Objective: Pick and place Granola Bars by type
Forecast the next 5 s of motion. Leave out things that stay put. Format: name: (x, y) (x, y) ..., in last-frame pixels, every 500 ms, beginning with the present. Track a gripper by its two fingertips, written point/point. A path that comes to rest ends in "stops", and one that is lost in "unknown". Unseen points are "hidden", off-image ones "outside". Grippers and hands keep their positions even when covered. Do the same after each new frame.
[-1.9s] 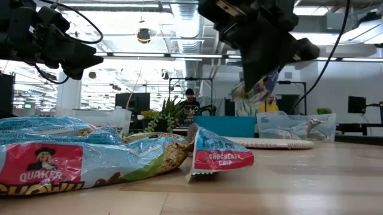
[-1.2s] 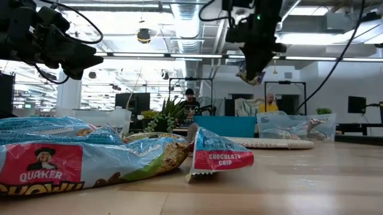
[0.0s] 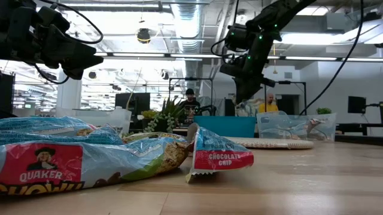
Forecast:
purple and white granola bar: (153, 141) (153, 141) (153, 141) (153, 141) (153, 141) (153, 141) (153, 141) (153, 141) (153, 141) (153, 137) (158, 107)
robot's right gripper: (238, 103)/(241, 104) (236, 103)/(243, 104) (223, 88)/(231, 91) (217, 65)/(222, 72) (219, 54)/(222, 64) (193, 58)/(196, 68) (168, 96)/(174, 102) (155, 132)/(162, 134) (155, 144)/(158, 144) (156, 144)/(157, 144) (159, 112)/(159, 112)

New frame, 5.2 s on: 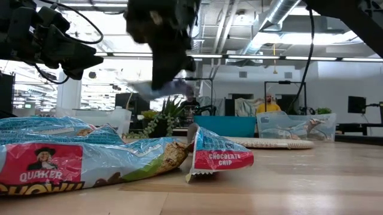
purple and white granola bar: (160, 89) (185, 62) (201, 58) (214, 64) (220, 84) (222, 106) (224, 116) hidden hidden hidden hidden
robot's right gripper: (161, 90)/(161, 90) (184, 60)/(184, 60) (200, 55)/(200, 55) (211, 62)/(211, 62) (219, 82)/(219, 82) (218, 107)/(218, 107) (218, 115)/(218, 115) (216, 115)/(220, 115) (196, 84)/(201, 87) (186, 66)/(189, 70) (210, 59)/(211, 65)

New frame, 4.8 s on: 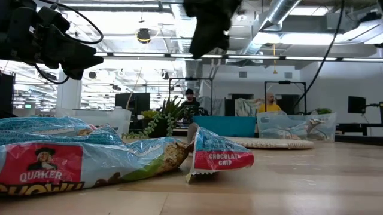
purple and white granola bar: (85, 135) (85, 135) (85, 135) (85, 135) (85, 135) (85, 135) (85, 135) (85, 135) (106, 122) (141, 99) (175, 77)
robot's left gripper: (102, 60)/(96, 53) (102, 60)/(96, 53) (102, 60)/(96, 53) (102, 62)/(96, 51) (97, 64)/(96, 46) (99, 85)/(108, 72) (91, 100)/(105, 87) (86, 125)/(104, 113) (82, 151)/(102, 141) (107, 137)/(109, 135) (173, 86)/(175, 83)
robot's right gripper: (192, 53)/(195, 58) (233, 66)/(234, 73) (243, 75)/(242, 83) (235, 67)/(235, 76) (234, 68)/(235, 77) (231, 70)/(232, 79) (231, 70)/(233, 79) (232, 70)/(233, 79) (232, 70)/(233, 78) (232, 69)/(233, 78) (221, 54)/(222, 65)

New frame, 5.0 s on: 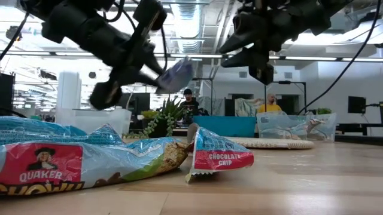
purple and white granola bar: (175, 77) (199, 46) (208, 37) (206, 44) (206, 46) (209, 41) (213, 36) (214, 36) (214, 53) (219, 79) (233, 96)
robot's left gripper: (173, 86)/(175, 83) (199, 54)/(201, 51) (205, 46)/(207, 43) (202, 55)/(203, 52) (201, 56)/(202, 53) (206, 50)/(207, 47) (210, 40)/(210, 36) (209, 42)/(211, 36) (202, 60)/(208, 46) (188, 82)/(196, 69) (178, 71)/(184, 58)
robot's right gripper: (221, 54)/(222, 65) (208, 45)/(210, 55) (205, 35)/(206, 46) (208, 51)/(210, 61) (205, 46)/(209, 62) (204, 32)/(206, 52) (203, 33)/(205, 49) (203, 37)/(203, 43) (205, 44)/(206, 50) (213, 72)/(214, 76) (226, 83)/(229, 85)

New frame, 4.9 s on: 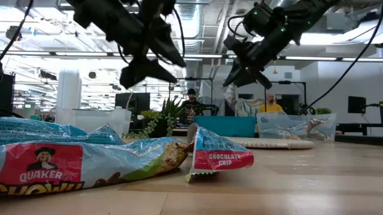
purple and white granola bar: (230, 96) (242, 97) (234, 109) hidden hidden hidden hidden hidden hidden hidden hidden
robot's left gripper: (178, 79)/(185, 66) (169, 52)/(172, 39) (134, 50)/(135, 36) (130, 42)/(131, 29) (130, 42)/(131, 28) (129, 46)/(127, 34) (111, 53)/(103, 39) (101, 51)/(92, 38) (93, 51)/(84, 39) (91, 52)/(82, 40) (95, 56)/(89, 45)
robot's right gripper: (225, 86)/(227, 88) (238, 88)/(240, 89) (229, 104)/(232, 105) (228, 102)/(233, 103) (224, 98)/(231, 99) (217, 76)/(223, 78) (212, 71)/(218, 73) (206, 64)/(212, 67) (201, 55)/(206, 59) (209, 47)/(213, 53) (239, 40)/(241, 47)

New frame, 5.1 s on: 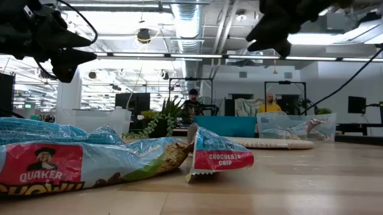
robot's left gripper: (95, 56)/(90, 45) (95, 56)/(90, 45) (95, 56)/(90, 45) (96, 56)/(90, 45) (96, 56)/(90, 45) (95, 55)/(89, 43) (86, 23)/(78, 3) (78, 31)/(74, 12) (74, 67)/(76, 57) (52, 92)/(53, 85) (49, 124)/(51, 119)
robot's right gripper: (246, 41)/(247, 49) (278, 55)/(276, 64) (290, 51)/(287, 61) (297, 64)/(293, 73) (303, 71)/(299, 79) stops

